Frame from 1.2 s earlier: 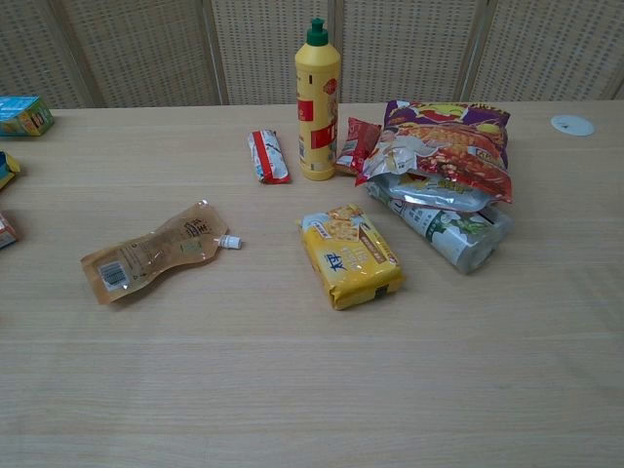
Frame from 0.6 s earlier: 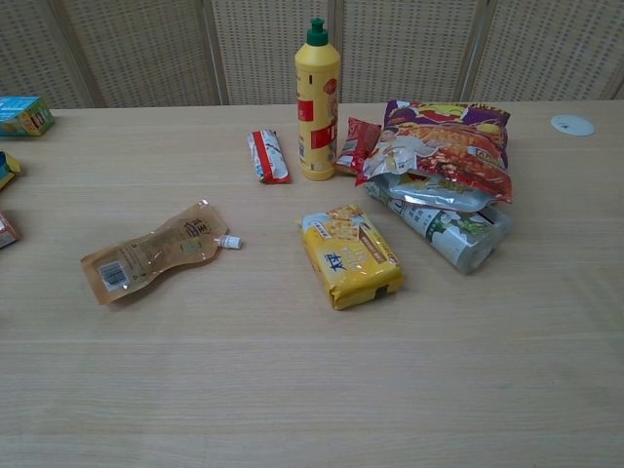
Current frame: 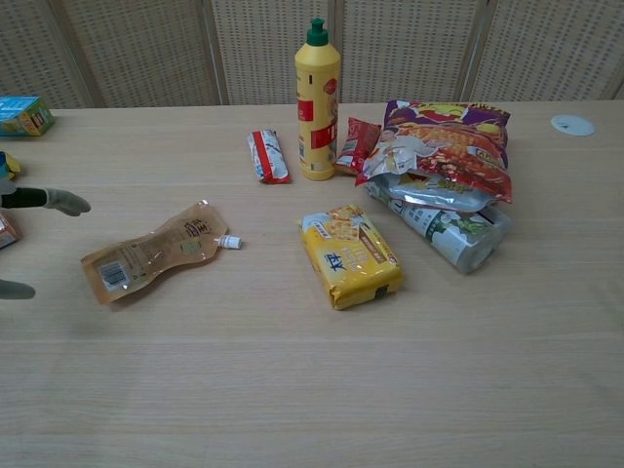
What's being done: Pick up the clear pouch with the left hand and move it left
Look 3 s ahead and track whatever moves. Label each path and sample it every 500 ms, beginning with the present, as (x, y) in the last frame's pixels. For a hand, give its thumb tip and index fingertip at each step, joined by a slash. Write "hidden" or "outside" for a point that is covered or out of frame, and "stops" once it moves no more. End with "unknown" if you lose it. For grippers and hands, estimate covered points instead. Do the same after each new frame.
clear brown spouted pouch: (159, 251) (159, 251) (159, 248) (157, 252) (156, 242) (138, 175) hidden
robot hand: (34, 292)/(90, 209) (106, 279)/(144, 204) (132, 284)/(174, 210) (141, 282)/(178, 222) (155, 260)/(178, 215) (147, 191)/(164, 147) outside

